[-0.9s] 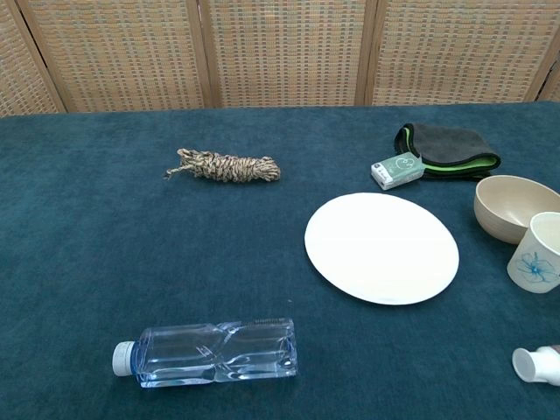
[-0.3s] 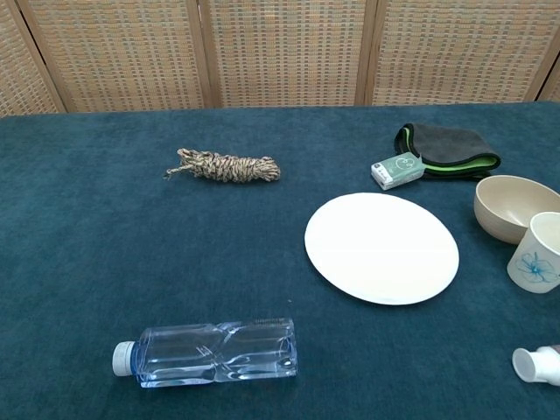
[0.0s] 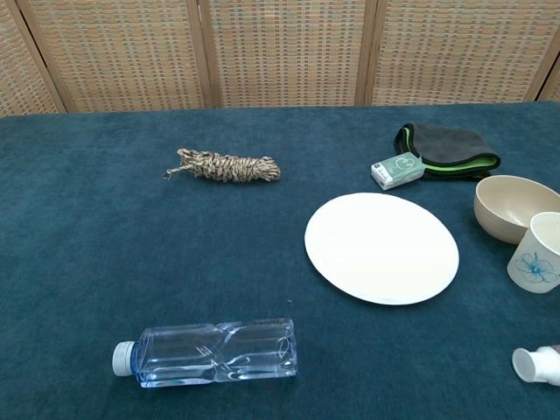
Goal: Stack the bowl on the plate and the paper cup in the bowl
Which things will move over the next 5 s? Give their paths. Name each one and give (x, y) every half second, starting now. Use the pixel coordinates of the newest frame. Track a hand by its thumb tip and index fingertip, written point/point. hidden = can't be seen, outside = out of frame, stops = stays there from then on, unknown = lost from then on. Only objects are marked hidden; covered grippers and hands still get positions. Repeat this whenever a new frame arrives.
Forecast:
beige bowl: (519, 209) (519, 209) (514, 207) (499, 195) (493, 136) (424, 160) (381, 205) (379, 222) (395, 229) stops
right robot hand: outside (558, 226)/(528, 185) (553, 229)/(522, 213) (540, 204)/(527, 192) (536, 142)/(528, 132) (464, 165)/(453, 155) (418, 209)/(408, 201) (423, 233)/(404, 217) (489, 249)/(435, 204) (558, 240)/(528, 197) (558, 258)/(551, 232)

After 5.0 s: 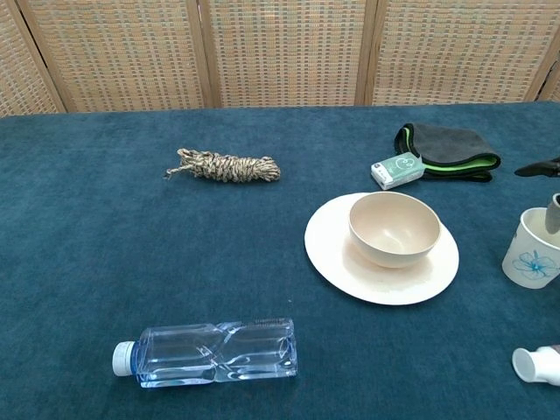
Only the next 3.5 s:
white paper cup with blue flower: (537, 248) (527, 228) (502, 173) (443, 189) (410, 207) (404, 222) (398, 221) (398, 221)
right robot hand: (558, 258)/(551, 232) (558, 242)/(555, 234) (538, 189)/(535, 181) (469, 201)/(466, 195) (430, 217)/(428, 212) (428, 232)/(417, 224) (458, 225)/(406, 186) (543, 217)/(460, 106)

